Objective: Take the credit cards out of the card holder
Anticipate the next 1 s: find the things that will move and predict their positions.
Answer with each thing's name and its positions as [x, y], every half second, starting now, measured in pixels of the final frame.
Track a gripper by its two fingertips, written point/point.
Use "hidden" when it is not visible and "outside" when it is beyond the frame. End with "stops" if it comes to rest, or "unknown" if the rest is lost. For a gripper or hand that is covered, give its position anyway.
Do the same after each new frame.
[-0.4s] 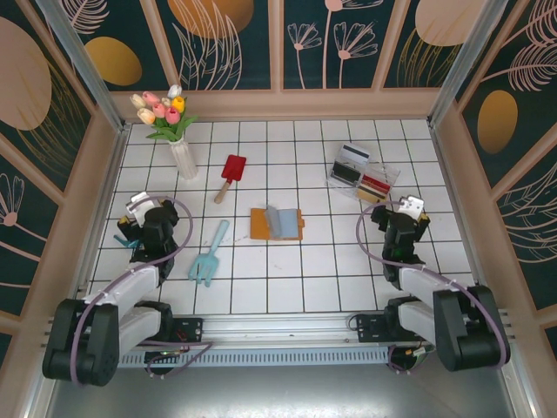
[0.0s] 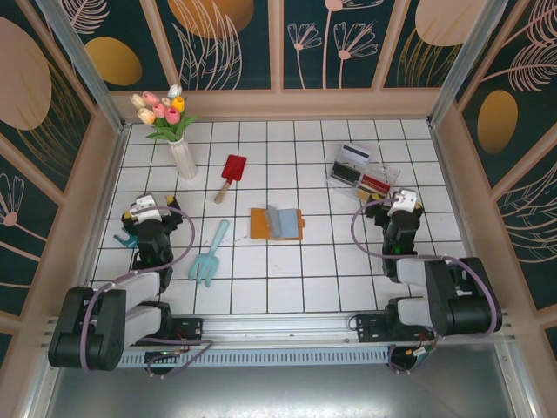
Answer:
robot's left gripper: [135, 208]/[166, 198] [146, 199]/[177, 193] [145, 192]/[176, 185]

